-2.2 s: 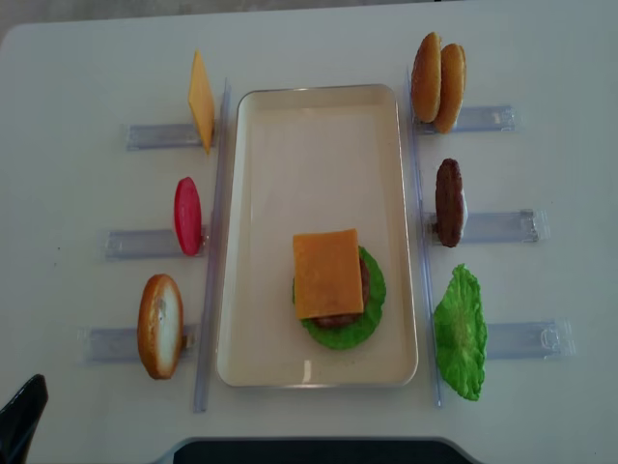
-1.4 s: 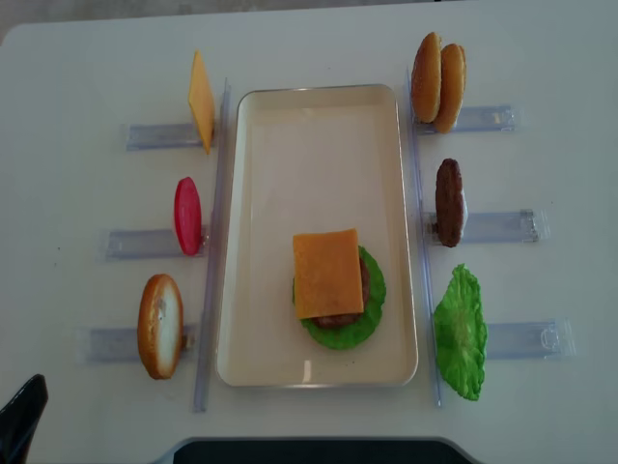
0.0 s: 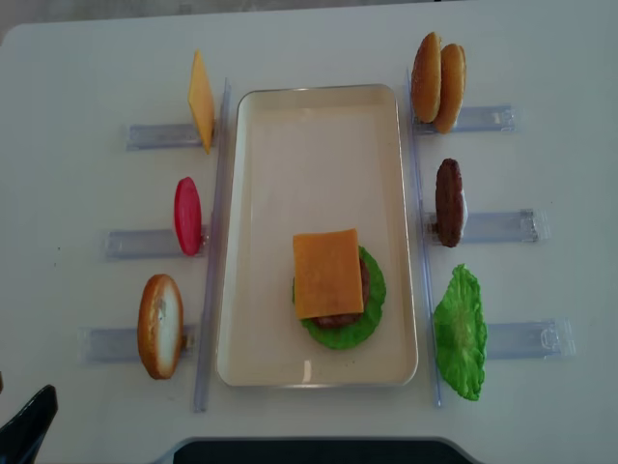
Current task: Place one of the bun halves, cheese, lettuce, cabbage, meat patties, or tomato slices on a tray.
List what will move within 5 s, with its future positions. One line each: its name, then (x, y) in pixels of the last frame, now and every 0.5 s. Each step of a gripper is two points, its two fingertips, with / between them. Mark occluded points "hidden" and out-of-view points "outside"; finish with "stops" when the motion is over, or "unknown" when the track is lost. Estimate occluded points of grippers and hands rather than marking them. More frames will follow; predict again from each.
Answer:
left gripper: (51, 388)/(0, 373) (51, 388)/(0, 373) (51, 387)/(0, 373) (51, 387)/(0, 373) (51, 387)/(0, 373) (51, 387)/(0, 373) (48, 385)/(0, 369) (43, 383)/(3, 368) (37, 380)/(8, 370) (29, 378)/(15, 373) (28, 377)/(17, 373)
right gripper: outside outside outside (613, 50)/(616, 43) (580, 67)/(616, 60) (552, 66)/(616, 59) (473, 50)/(542, 43) (411, 43)/(475, 37) (393, 48)/(454, 42) (400, 60)/(460, 50) (403, 67)/(459, 56)

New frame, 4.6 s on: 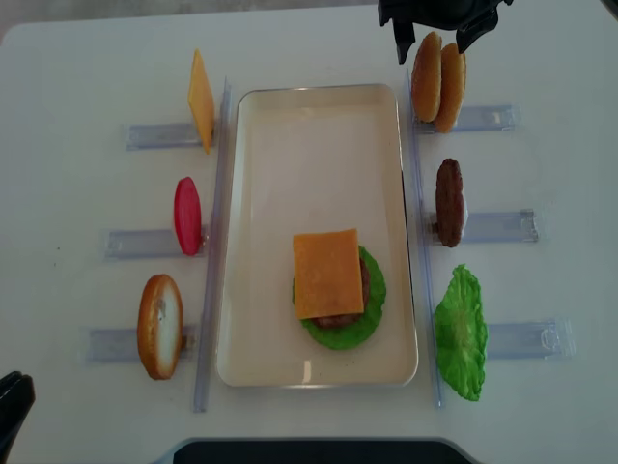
sesame top bun half: (426, 77) (426, 77) (426, 77) (424, 77) (424, 77) (423, 75) (412, 18) (470, 9) (527, 15) (583, 70) (614, 157)
right gripper: (402, 63)/(461, 52) (404, 68)/(458, 57) (403, 74)/(450, 63) (407, 76)/(440, 68) (415, 73)/(437, 67) (417, 72)/(436, 67) (407, 10)/(426, 5) outside outside outside (616, 145)/(616, 157)

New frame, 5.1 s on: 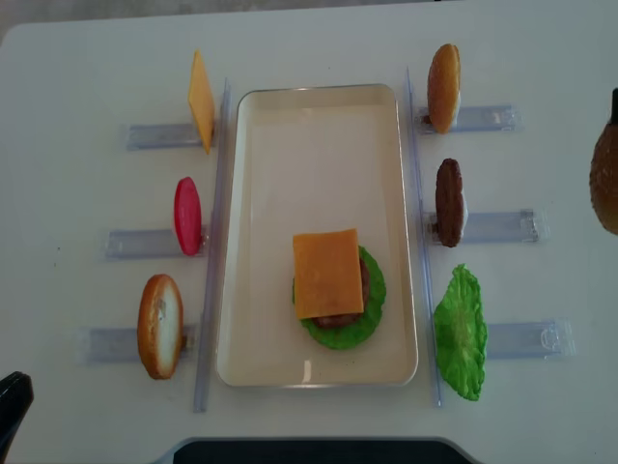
sesame top bun half: (613, 178) (595, 216) (543, 226) (465, 213) (423, 198) (411, 194) (384, 219) (352, 250) (320, 282) (307, 284) (312, 279)
right gripper: (616, 145)/(616, 157) (597, 197)/(599, 208) (548, 213)/(551, 223) (478, 200)/(480, 209) (441, 185)/(444, 194) (427, 185)/(431, 194) (397, 210)/(402, 219) (363, 240)/(368, 248) (329, 270)/(334, 277) (316, 270)/(320, 278) (321, 265)/(326, 273)

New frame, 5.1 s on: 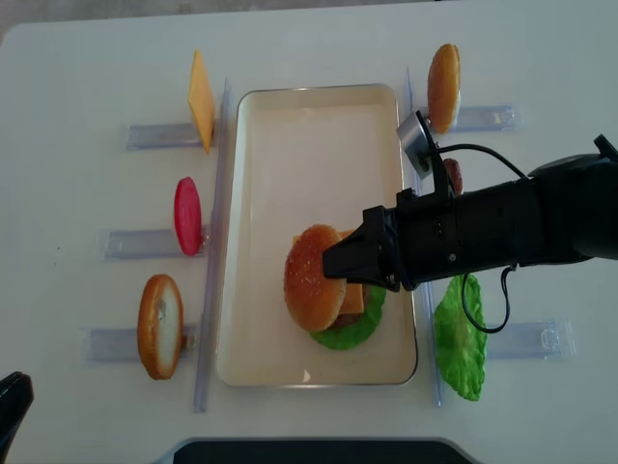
sesame top bun half: (315, 278) (316, 282) (317, 278) (324, 266) (323, 270) (322, 274) (326, 280) (329, 279) stops
right gripper: (323, 264)/(328, 272) (324, 268)/(329, 276) (325, 264)/(330, 272) (333, 254)/(338, 261) (332, 257)/(337, 265) (331, 261)/(336, 269) (326, 259)/(341, 275) (325, 253)/(346, 275) (332, 263)/(353, 284) (336, 253)/(360, 272) (375, 151)/(402, 152)

